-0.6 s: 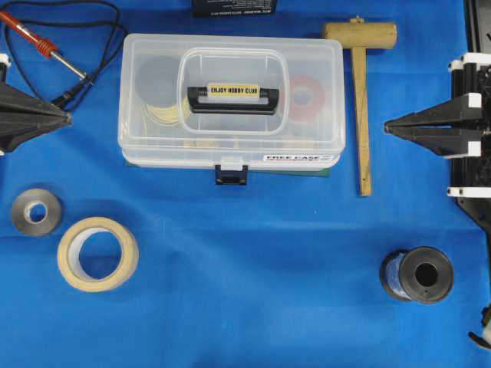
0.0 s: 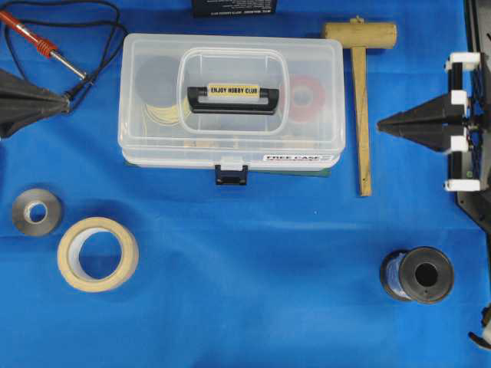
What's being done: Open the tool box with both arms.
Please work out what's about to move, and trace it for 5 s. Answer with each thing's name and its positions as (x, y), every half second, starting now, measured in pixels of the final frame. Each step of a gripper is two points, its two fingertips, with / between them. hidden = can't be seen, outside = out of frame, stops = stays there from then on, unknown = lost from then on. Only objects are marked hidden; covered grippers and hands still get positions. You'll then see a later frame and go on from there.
clear plastic tool box lid: (232, 96) (232, 96) (232, 96) (232, 96) (232, 95) (232, 92) (232, 83) (232, 74) (232, 59) (233, 38) (233, 14)
robot's left gripper: (66, 103)/(66, 108) (73, 75)/(81, 131) (89, 78)/(100, 132) (116, 79)/(127, 131) (117, 79)/(128, 131) (114, 71)/(125, 124) (106, 56)/(119, 110) (100, 38)/(117, 92) (94, 13)/(116, 66) outside/(114, 48) outside/(119, 27)
robot's right gripper: (380, 133)/(379, 126) (372, 131)/(383, 80) (356, 139)/(367, 92) (345, 134)/(356, 87) (343, 133)/(354, 86) (340, 130)/(352, 82) (349, 117)/(361, 66) (350, 106)/(365, 55) (353, 74)/(374, 25) (354, 47)/(380, 1) (351, 26)/outside

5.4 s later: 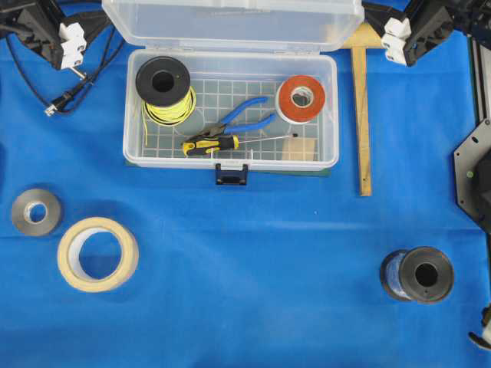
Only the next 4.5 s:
robot's left gripper: outside/(123, 13) outside/(126, 7) outside/(104, 11) outside/(95, 21) (103, 57)/(115, 113) (107, 95)/(108, 155) (70, 100)/(70, 159) (59, 105)/(58, 163) stops
robot's right gripper: (350, 14)/outside (350, 11)/outside (376, 16)/outside (379, 25)/outside (348, 125)/(359, 73) (347, 168)/(349, 114) (381, 170)/(381, 116) (392, 175)/(395, 126) stops

